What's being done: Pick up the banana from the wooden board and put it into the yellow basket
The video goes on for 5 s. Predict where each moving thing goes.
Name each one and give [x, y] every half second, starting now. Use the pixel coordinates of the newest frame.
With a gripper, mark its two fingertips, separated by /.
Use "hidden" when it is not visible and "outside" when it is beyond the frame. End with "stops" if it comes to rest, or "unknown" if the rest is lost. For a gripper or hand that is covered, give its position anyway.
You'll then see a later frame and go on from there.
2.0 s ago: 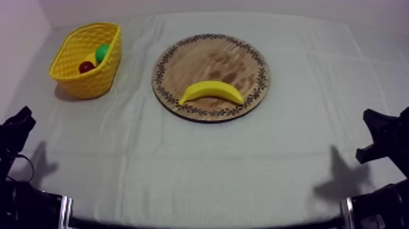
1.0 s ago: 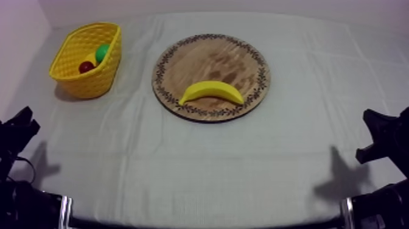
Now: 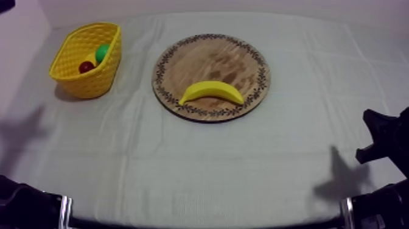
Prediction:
yellow banana: [212, 90] [212, 90] [212, 90] [212, 90] [212, 90] [212, 90] [212, 90] [212, 90] [212, 90] [209, 84] [187, 38]
robot's left gripper: [11, 12]/[11, 12] outside outside outside outside outside/[197, 22] [187, 33]/[199, 67] [192, 65]/[202, 95] [199, 70]/[205, 93] [200, 74]/[203, 86] [179, 34]/[185, 46]

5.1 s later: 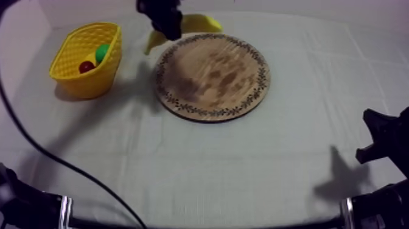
yellow banana: [181, 27] [103, 6] [88, 13] [90, 26] [89, 42] [91, 47] [94, 52] stops
dark red toy fruit: [86, 68] [86, 68] [86, 68] [86, 68] [93, 63] [96, 62] stops
robot's left gripper: [168, 26]/[174, 37] outside outside [77, 25]/[89, 24] [82, 46]/[93, 45] [76, 45]/[90, 44] [61, 48]/[85, 46] [51, 20]/[60, 18] outside [2, 15]/[2, 15] outside

